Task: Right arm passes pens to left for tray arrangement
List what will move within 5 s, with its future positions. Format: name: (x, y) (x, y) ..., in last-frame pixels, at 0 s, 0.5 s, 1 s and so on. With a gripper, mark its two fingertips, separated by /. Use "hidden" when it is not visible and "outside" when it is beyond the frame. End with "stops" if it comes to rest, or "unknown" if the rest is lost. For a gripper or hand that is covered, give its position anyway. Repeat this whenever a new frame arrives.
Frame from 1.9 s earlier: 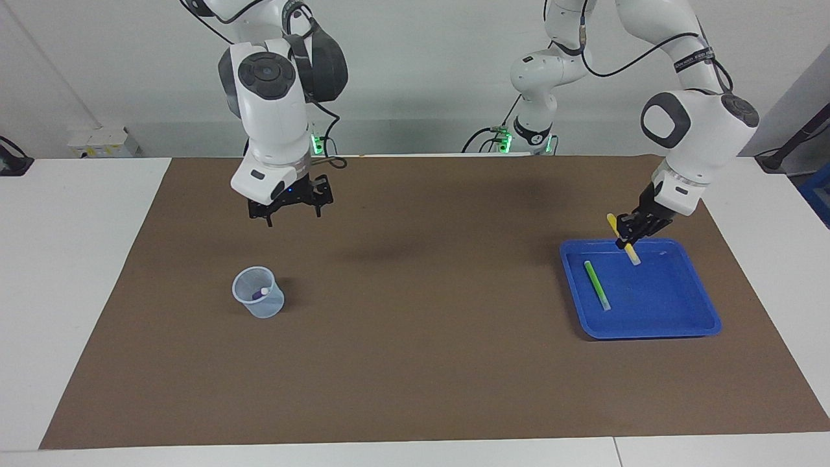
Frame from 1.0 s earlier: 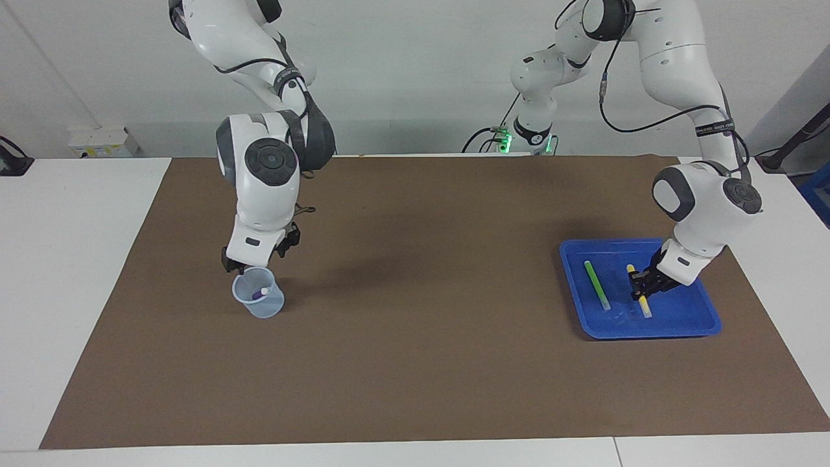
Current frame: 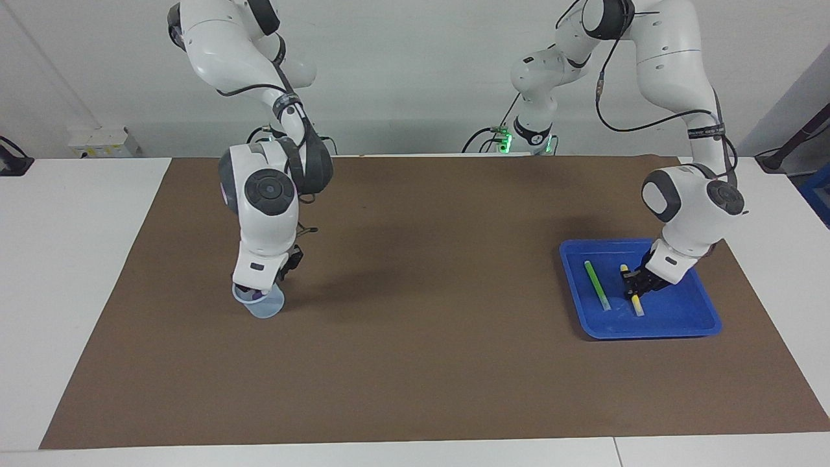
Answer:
purple pen: (259, 294) (259, 294) hidden hidden hidden hidden (259, 266) (277, 241) (321, 223) (374, 216) (428, 211)
robot's left gripper: (630, 298)/(636, 298) (619, 296)/(649, 295) (625, 298)/(659, 297) (639, 303)/(674, 301) (638, 304)/(673, 302) (650, 296)/(688, 295) (669, 254)/(706, 252) (637, 236)/(669, 234) (605, 227)/(624, 216) (573, 229)/(575, 207) (553, 231)/(547, 203)
robot's right gripper: (256, 290)/(280, 278) (257, 294)/(277, 285) (255, 297)/(272, 289) (260, 296)/(269, 292) (261, 296)/(268, 293) (254, 291)/(262, 287) (261, 266)/(269, 263) (278, 245)/(286, 241) (315, 225)/(324, 223) (363, 213)/(371, 213) (414, 204)/(421, 205)

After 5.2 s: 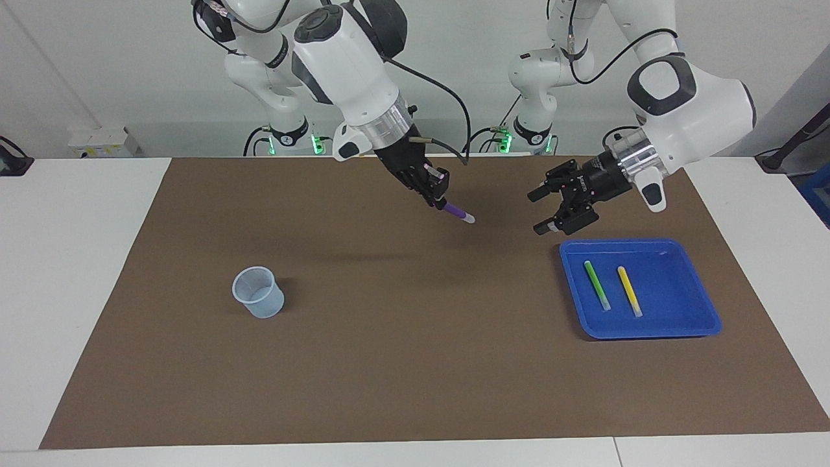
purple pen: (454, 210) (467, 209) (475, 209) (477, 207) (480, 207) (481, 207) (482, 206) (483, 204) (488, 201) (510, 190) (540, 189)
robot's left gripper: (538, 231)/(531, 201) (504, 226)/(495, 194) (504, 225)/(495, 196) (490, 218)/(483, 190) (487, 221)/(479, 194) (484, 218)/(475, 194) (485, 216)/(482, 210) (484, 215)/(482, 209) (483, 212)/(481, 206) (510, 201)/(510, 196) (539, 197)/(542, 194)
robot's right gripper: (436, 204)/(443, 206) (453, 202)/(458, 206) (457, 200)/(462, 204) (454, 200)/(459, 204) (460, 201)/(464, 205) (461, 202)/(465, 206) (462, 199)/(466, 204) (461, 199)/(467, 205) (450, 188)/(470, 211) (442, 187)/(463, 211) (421, 182)/(447, 203)

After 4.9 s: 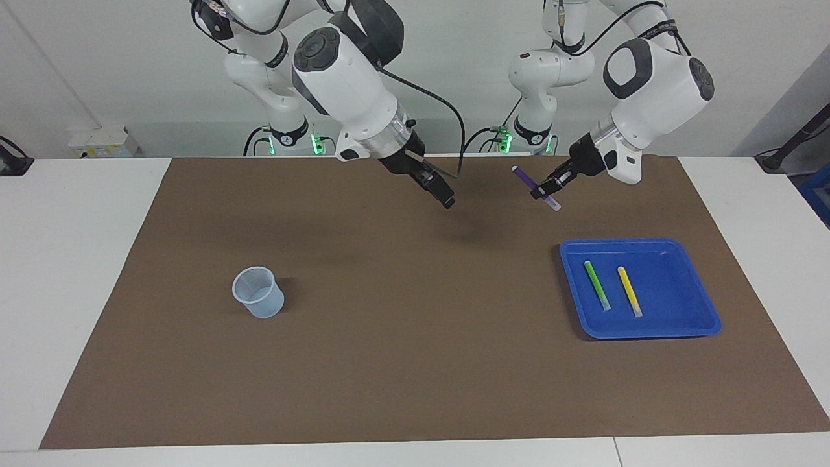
purple pen: (536, 188) (577, 192) (615, 199) (643, 206) (663, 217) (663, 235) (662, 257) (657, 280) (658, 287) stops
robot's left gripper: (535, 197)/(538, 194) (575, 200)/(580, 198) (613, 206)/(618, 205) (642, 209)/(648, 208) (657, 220)/(664, 219) (661, 243)/(668, 242) (666, 261)/(673, 260) (653, 289)/(660, 288) (657, 292)/(664, 292) (656, 296)/(662, 295) (653, 298)/(670, 297)
robot's right gripper: (424, 183)/(450, 204) (399, 181)/(429, 199) (387, 187)/(420, 202) (330, 214)/(369, 221) (239, 230)/(283, 229) (182, 228)/(229, 228) (179, 210)/(228, 210) (188, 197)/(236, 197) stops

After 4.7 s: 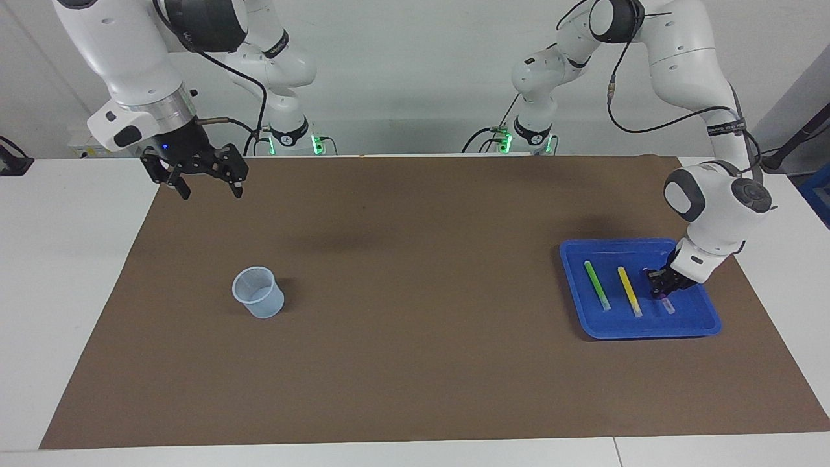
robot's left gripper: (656, 297)/(663, 296) (649, 297)/(675, 296) (649, 298)/(684, 295) (683, 294)/(722, 290) (718, 250)/(764, 244) (684, 210)/(732, 205) (677, 204)/(723, 200) (648, 179)/(692, 177) (616, 154)/(661, 154) (625, 159)/(672, 159) (637, 169)/(684, 168)

